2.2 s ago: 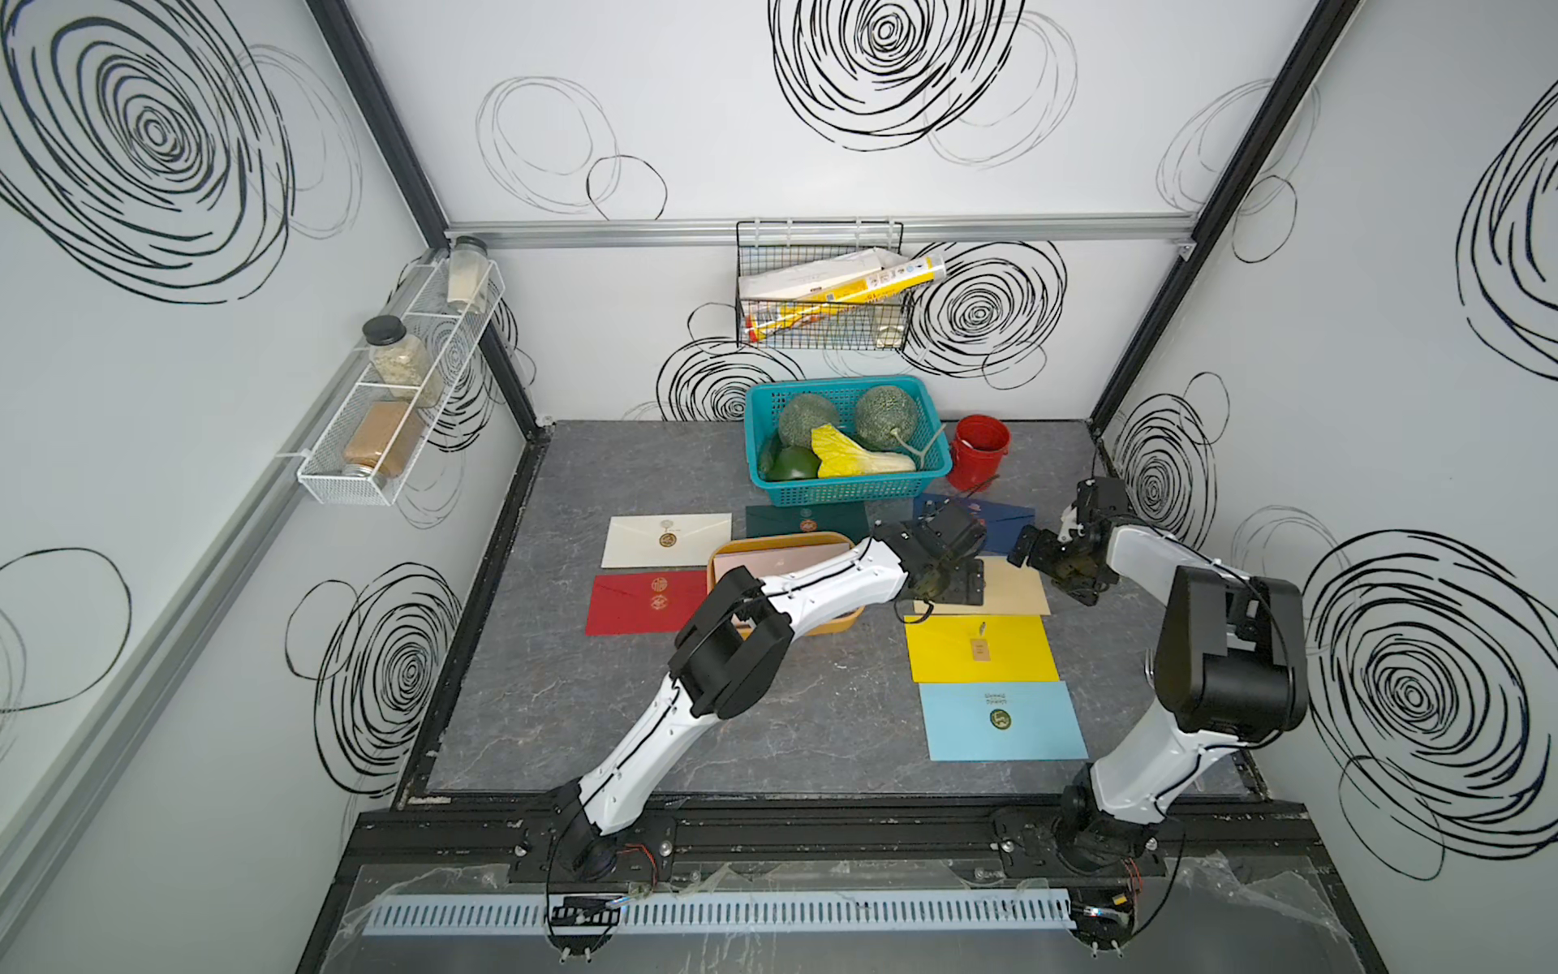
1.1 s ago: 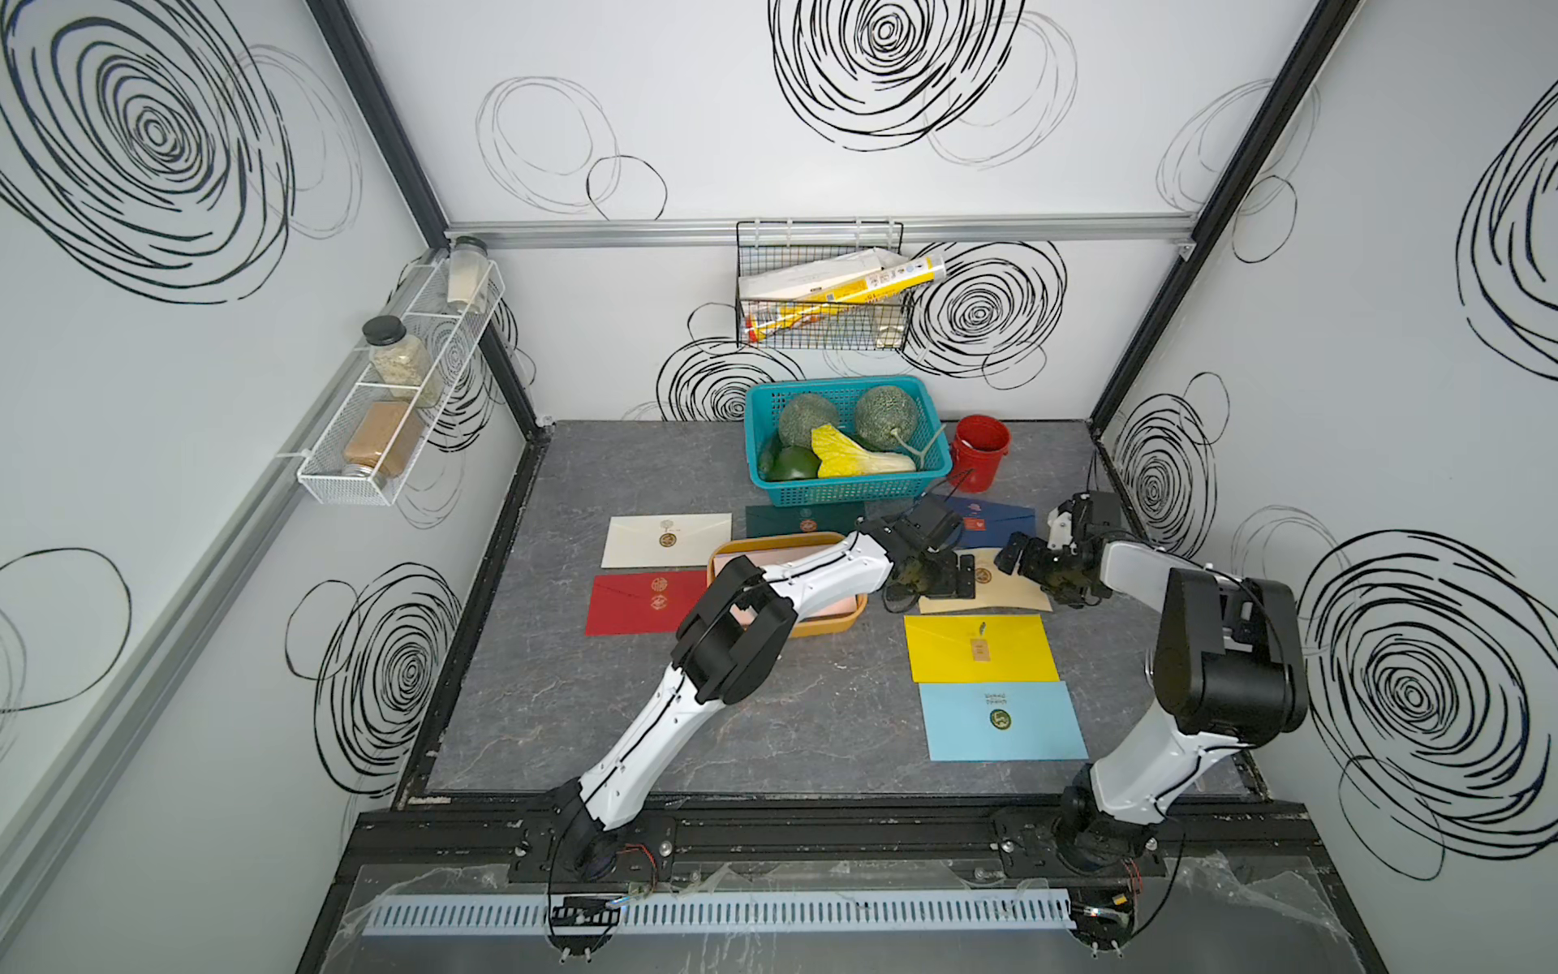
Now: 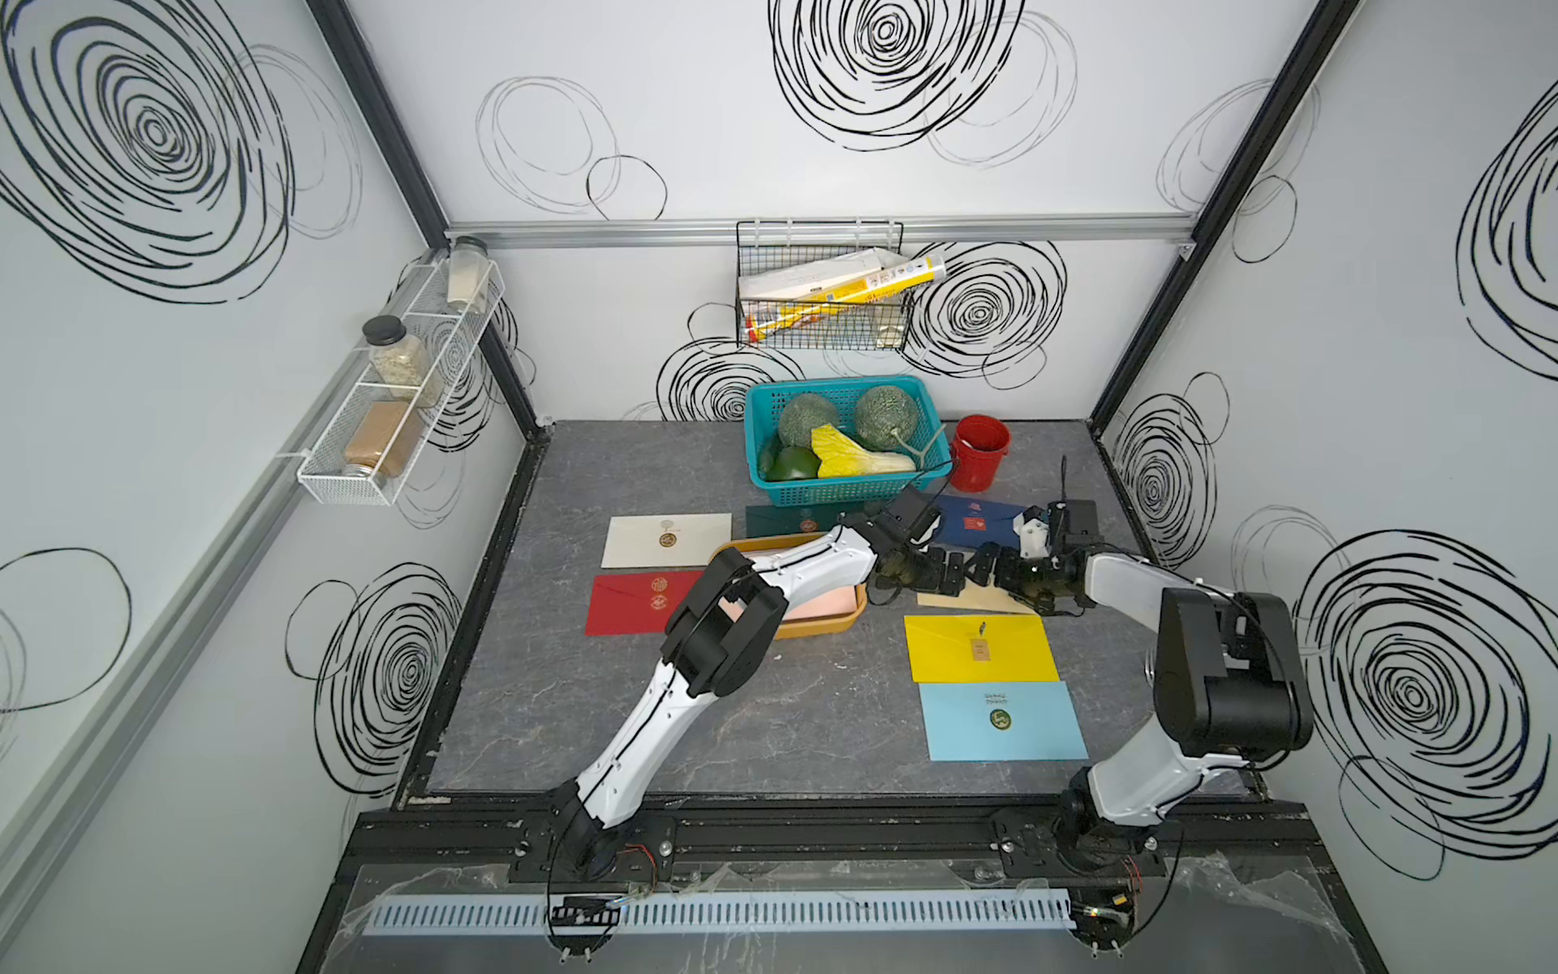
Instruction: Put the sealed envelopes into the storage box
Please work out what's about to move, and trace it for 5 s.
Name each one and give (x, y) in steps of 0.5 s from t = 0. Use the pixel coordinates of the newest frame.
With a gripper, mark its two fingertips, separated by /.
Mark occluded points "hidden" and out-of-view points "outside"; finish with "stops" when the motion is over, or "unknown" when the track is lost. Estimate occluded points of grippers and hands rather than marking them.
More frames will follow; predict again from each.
beige envelope: (983, 582) (983, 582) (982, 582) (978, 581) (971, 573) (957, 569) (945, 567) stops
right gripper: (981, 548)/(971, 582) (998, 543)/(988, 579) (1015, 539)/(1005, 575) (1003, 541)/(994, 577) (989, 544)/(981, 578) (976, 548)/(967, 580) (968, 550)/(961, 580) (968, 547)/(960, 576) (973, 527)/(964, 555) (968, 503)/(961, 525) (966, 512)/(960, 532)

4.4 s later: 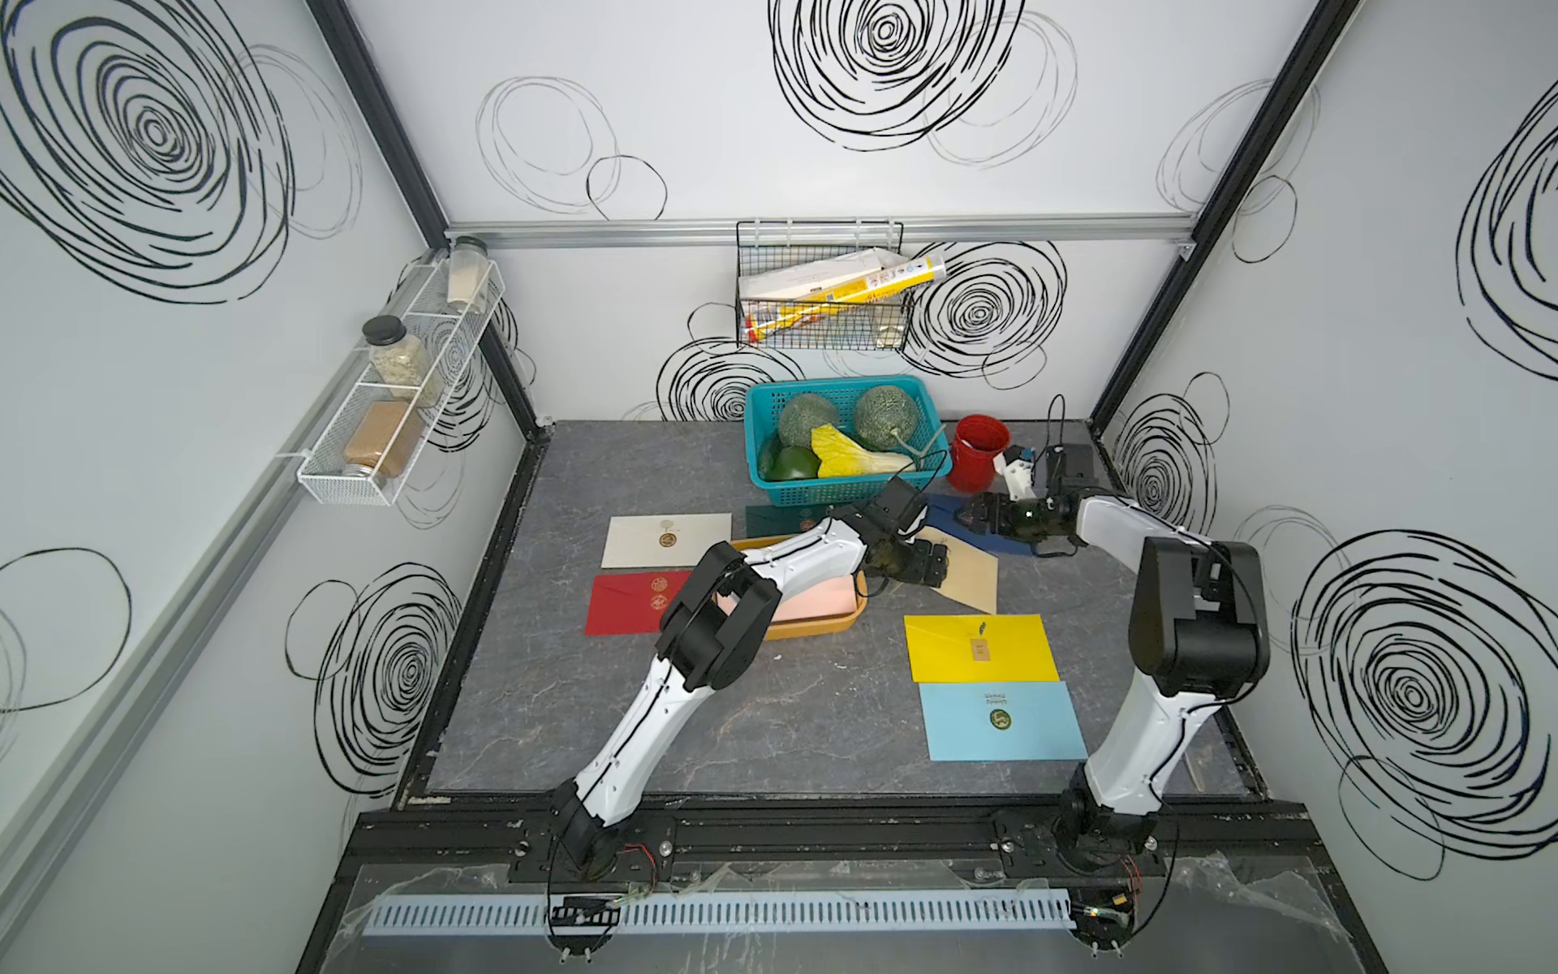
beige envelope: (940, 567) (941, 569) (942, 570) (944, 572) (944, 575) (949, 580) (955, 583) (970, 590) stops
left gripper: (942, 584)/(944, 548) (942, 584)/(944, 549) (942, 584)/(944, 550) (942, 584)/(947, 555) (942, 582)/(949, 558) (942, 582)/(949, 562) (939, 582)/(946, 557) (937, 581)/(944, 551) (952, 628)/(959, 592) (971, 701)/(978, 658) (967, 730)/(971, 690)
right gripper: (969, 502)/(962, 524) (967, 510)/(960, 531) (964, 519)/(959, 538) (957, 526)/(954, 543) (952, 524)/(949, 541) (952, 524)/(949, 541) (952, 521)/(949, 539) (962, 508)/(958, 529) (992, 513)/(984, 540) (1019, 544)/(1007, 579) (1004, 610)/(992, 650)

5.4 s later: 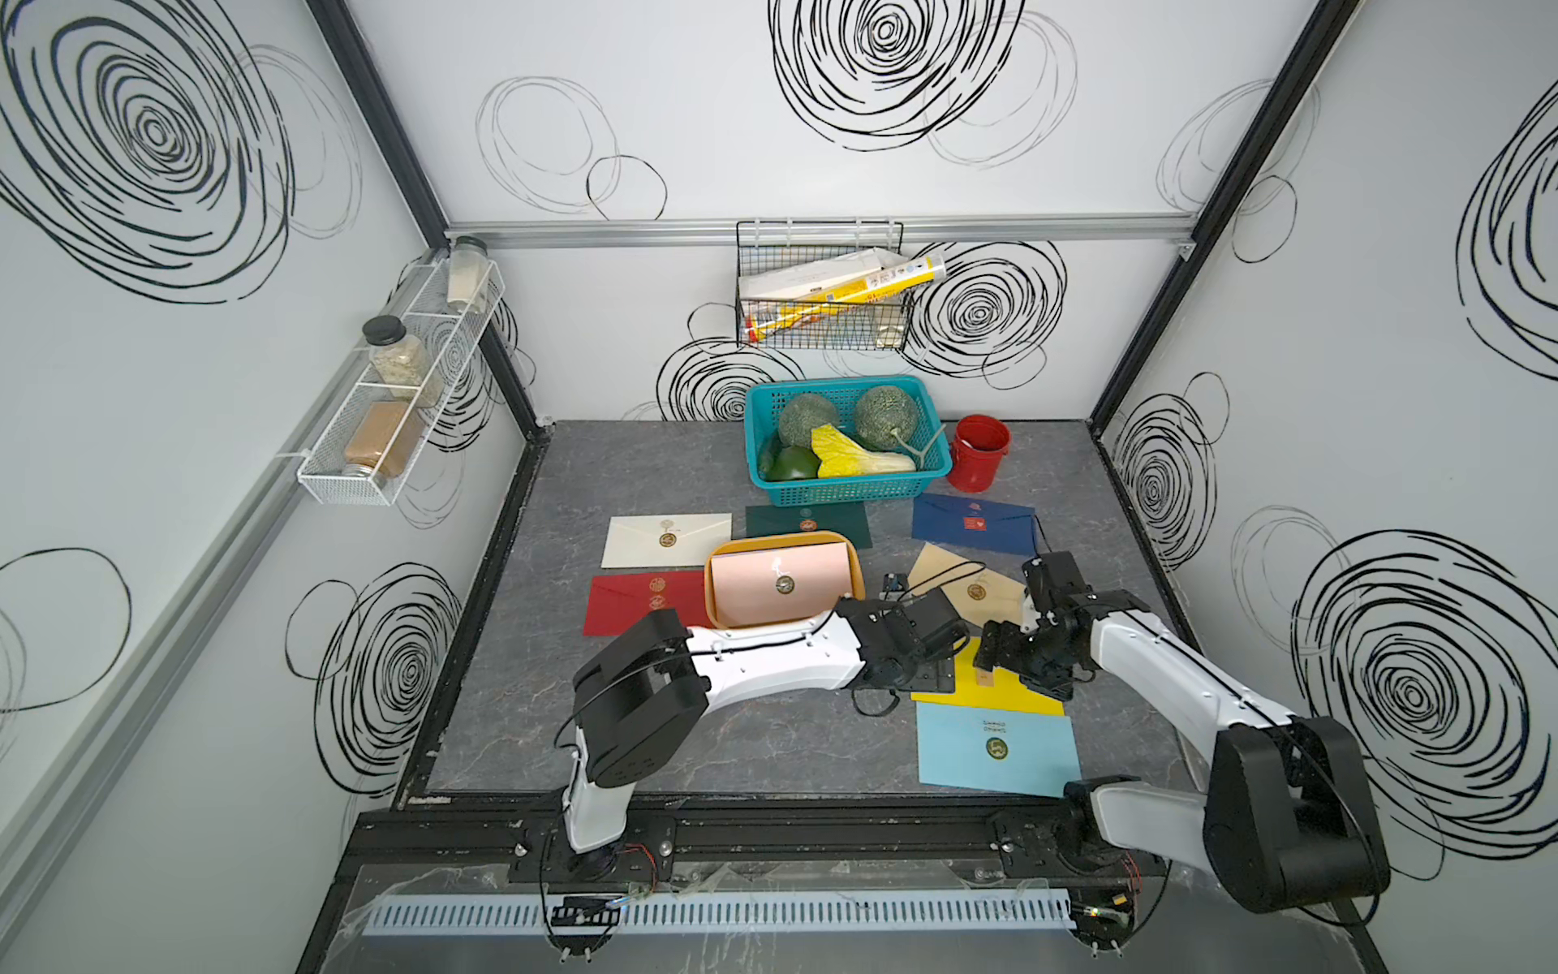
yellow envelope: (983, 672) (982, 651) (976, 623) stops
light blue envelope: (998, 748) (998, 748) (998, 748) (998, 748) (996, 749) (955, 726) (899, 707) (879, 710) (872, 711) stops
left gripper: (949, 692)/(952, 653) (944, 689)/(946, 650) (948, 699)/(952, 660) (980, 760)/(988, 721) (998, 778)/(1005, 741) (960, 750)/(966, 717) (899, 727)/(904, 693) (857, 712)/(858, 678) (845, 713)/(846, 675) (854, 726)/(857, 679) (854, 724)/(855, 677)
right gripper: (988, 623)/(979, 667) (975, 609)/(968, 650) (974, 572)/(967, 610) (990, 521)/(981, 558) (1007, 498)/(997, 534) (991, 507)/(983, 544) (951, 549)/(940, 588) (924, 614)/(917, 657) (908, 650)/(903, 695) (901, 667)/(896, 713) (891, 663)/(886, 709)

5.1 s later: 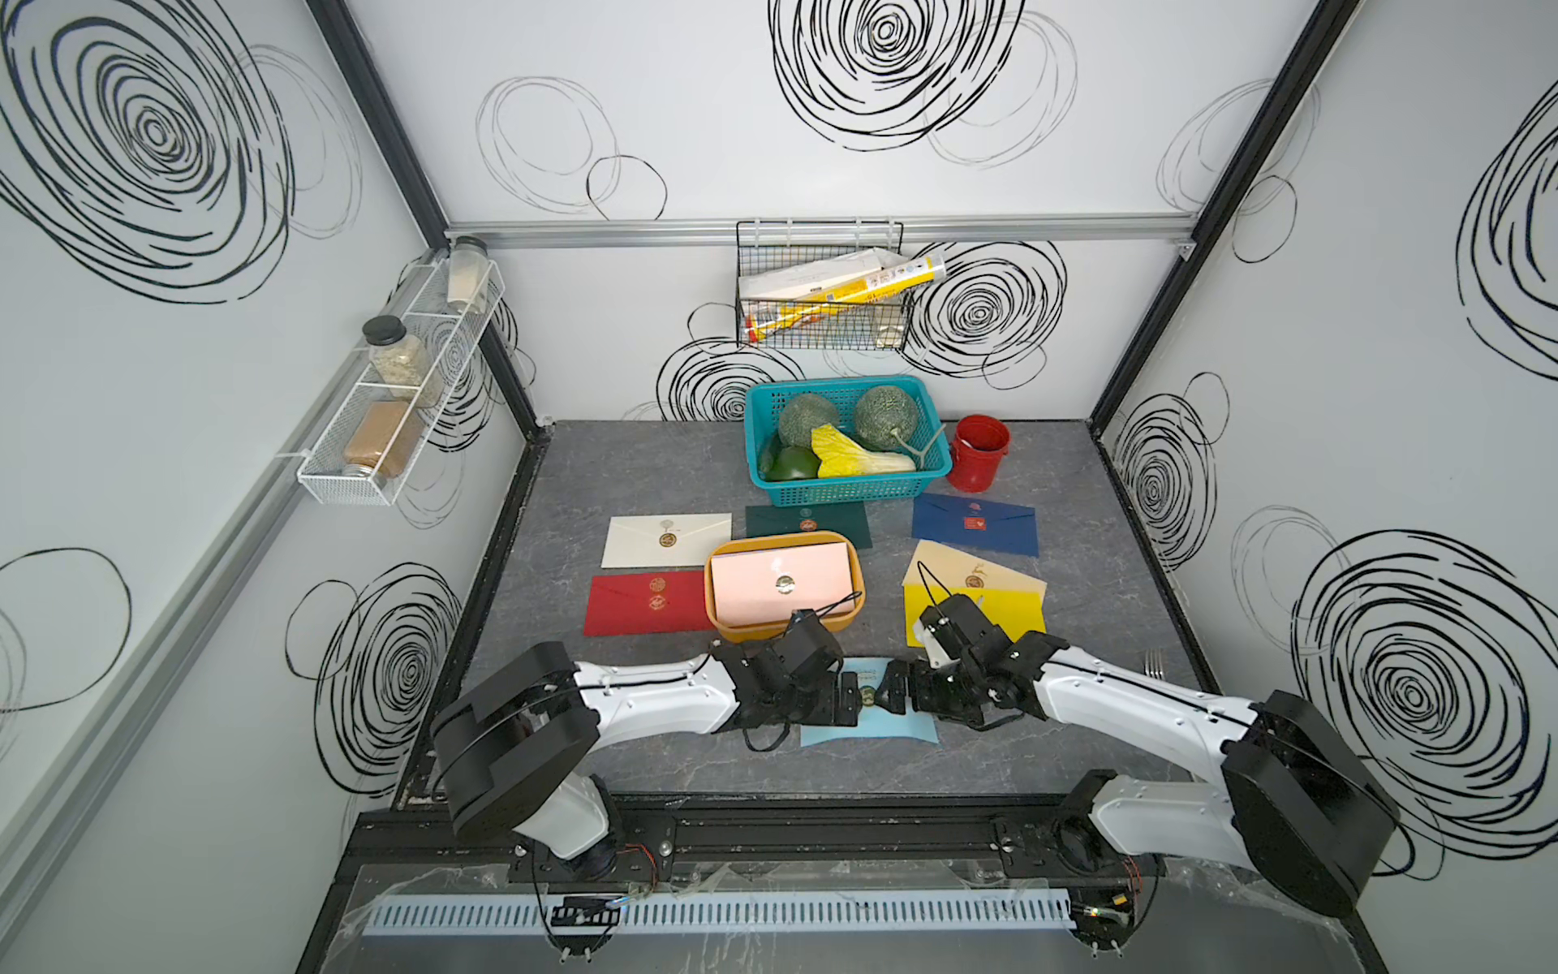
left gripper: (854, 723)/(854, 677) (850, 723)/(852, 677) (847, 728)/(854, 682) (845, 721)/(850, 677) (842, 718)/(845, 674) (842, 715)/(845, 671) (850, 713)/(852, 671) (856, 716)/(860, 675) (841, 705)/(850, 667) stops

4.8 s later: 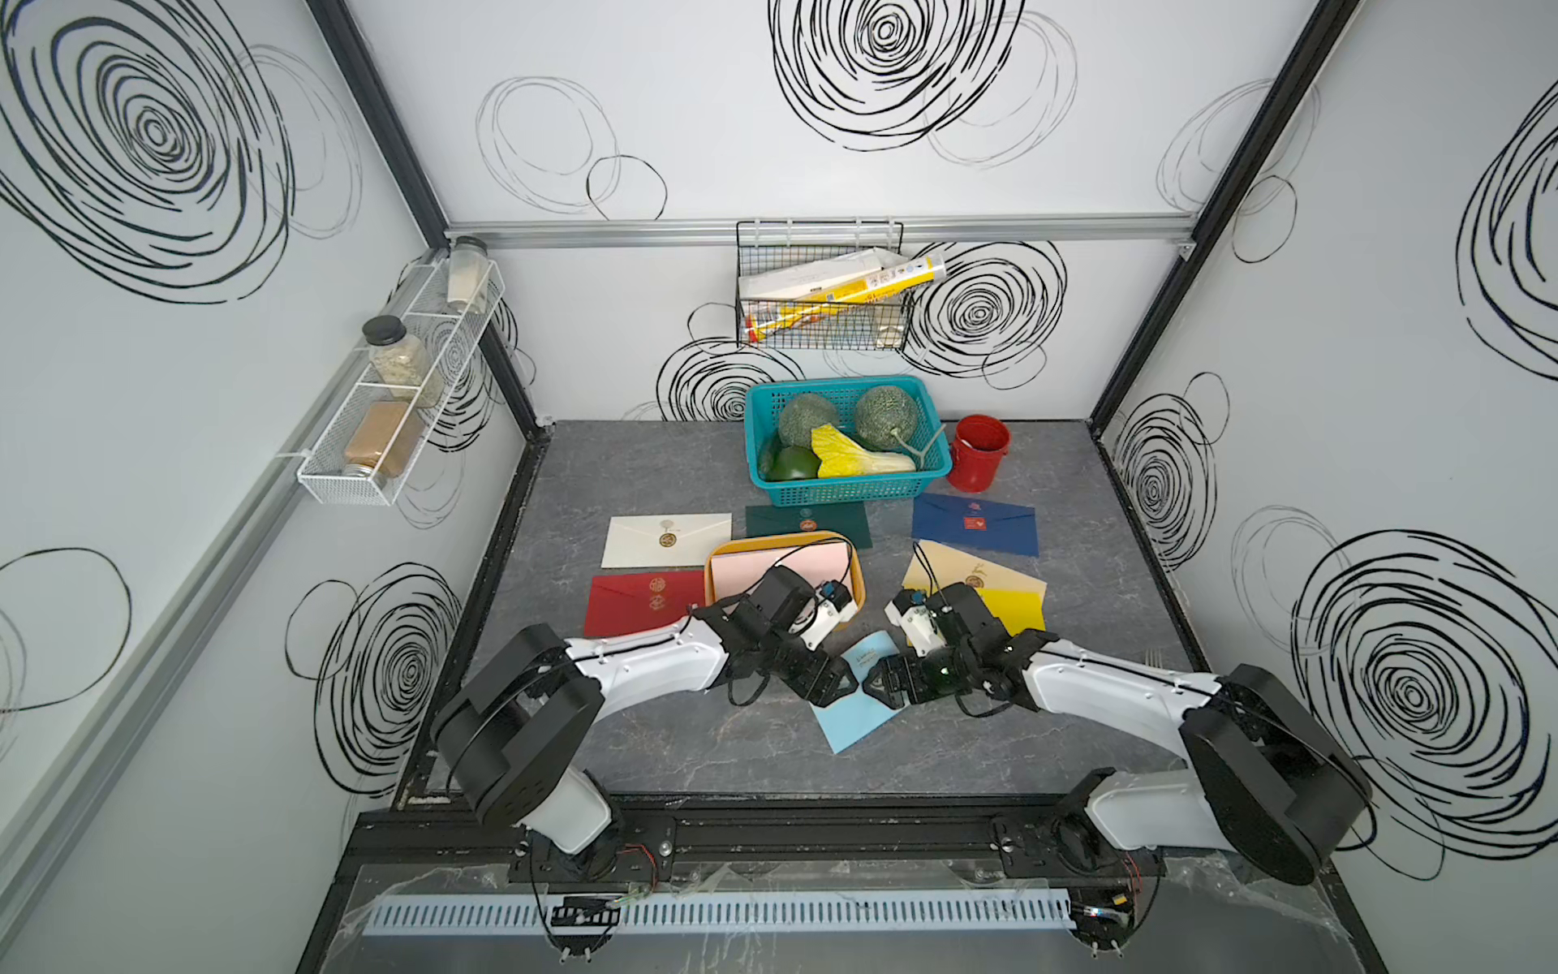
light blue envelope: (867, 689) (864, 692) (867, 694) (872, 699) (875, 696) (883, 671) (897, 556) (812, 548) (790, 566) (786, 581) (782, 584)
left gripper: (835, 704)/(854, 677) (842, 694)/(859, 674) (850, 689)/(862, 674) (850, 681)/(859, 672) (854, 673)/(861, 666) (861, 656)/(869, 647) (869, 566)/(878, 552) (803, 574)/(808, 561) (776, 586)/(778, 576) stops
right gripper: (874, 665)/(881, 704) (872, 670)/(884, 706) (872, 670)/(886, 709) (872, 675)/(889, 709) (876, 664)/(895, 699) (899, 601)/(914, 642) (996, 517)/(997, 563) (971, 516)/(969, 558) (951, 518)/(948, 560) stops

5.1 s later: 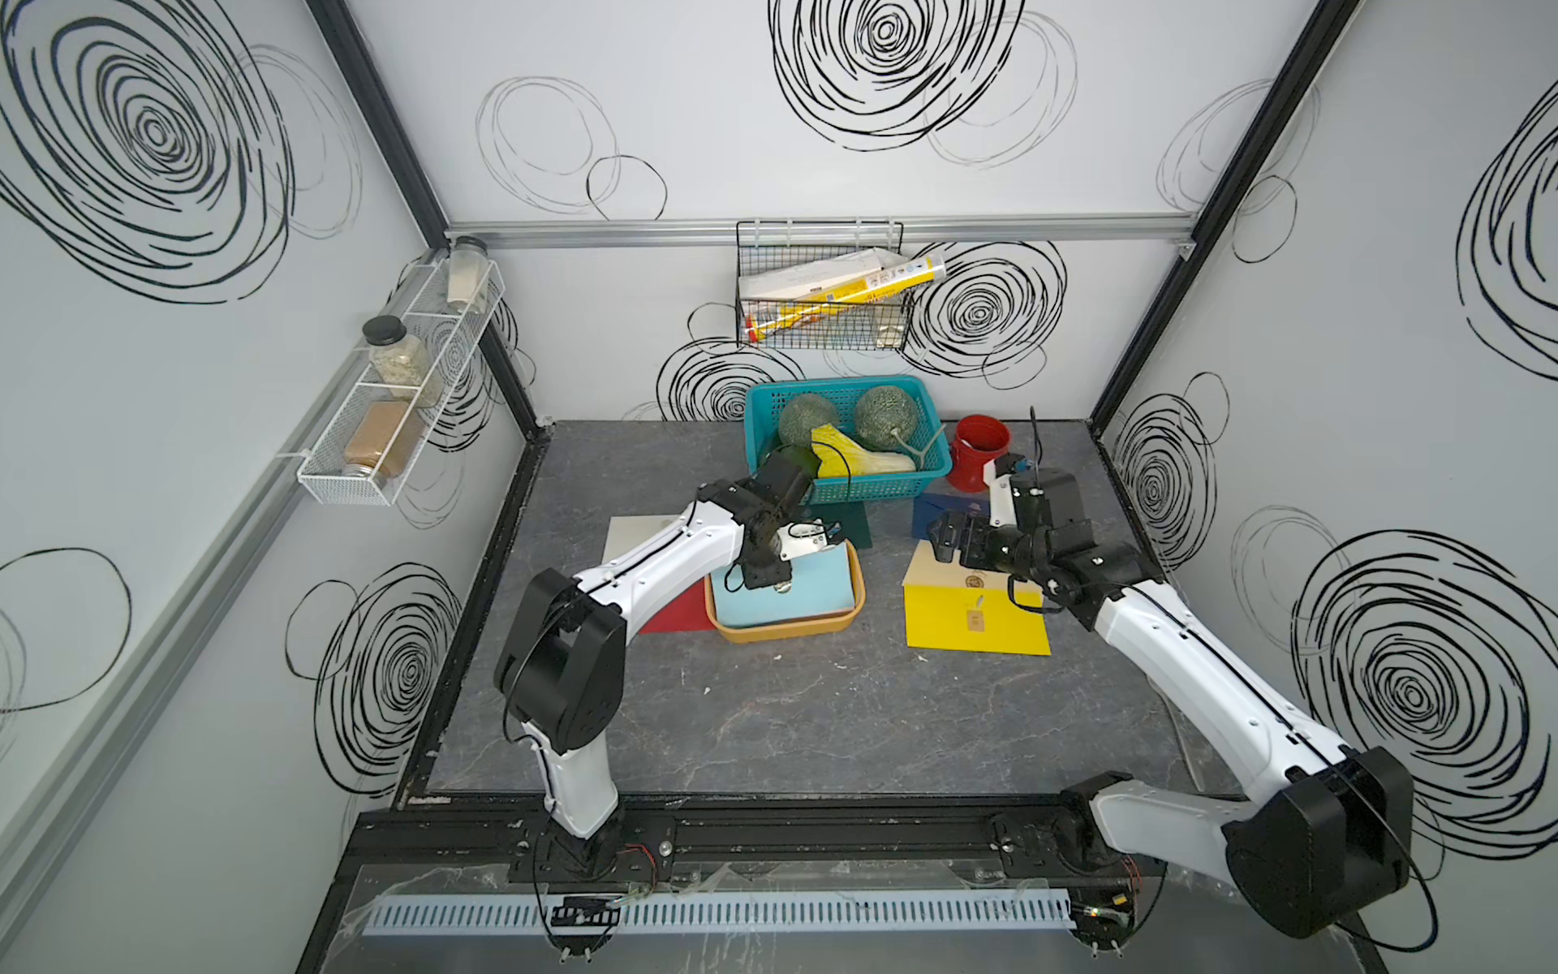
yellow envelope: (976, 618) (976, 618) (976, 618) (976, 618) (974, 616) (935, 631) (933, 665) (932, 684) (930, 687) (885, 700) (872, 706)
left gripper: (781, 587)/(789, 570) (759, 540)/(770, 518) (684, 465)/(681, 422) (708, 552)/(699, 508) (745, 620)/(741, 583) (772, 637)/(772, 603) (818, 664)/(820, 629) (851, 681)/(853, 645) (836, 664)/(836, 627) (835, 676)/(833, 642) (828, 691)/(839, 647)
right gripper: (940, 521)/(937, 560) (925, 521)/(925, 561) (897, 513)/(899, 556) (936, 551)/(934, 593) (934, 585)/(929, 626) (888, 616)/(883, 658) (918, 619)/(910, 661) (952, 623)/(942, 667) (936, 632)/(933, 679) (885, 647)/(887, 695) (884, 652)/(886, 703)

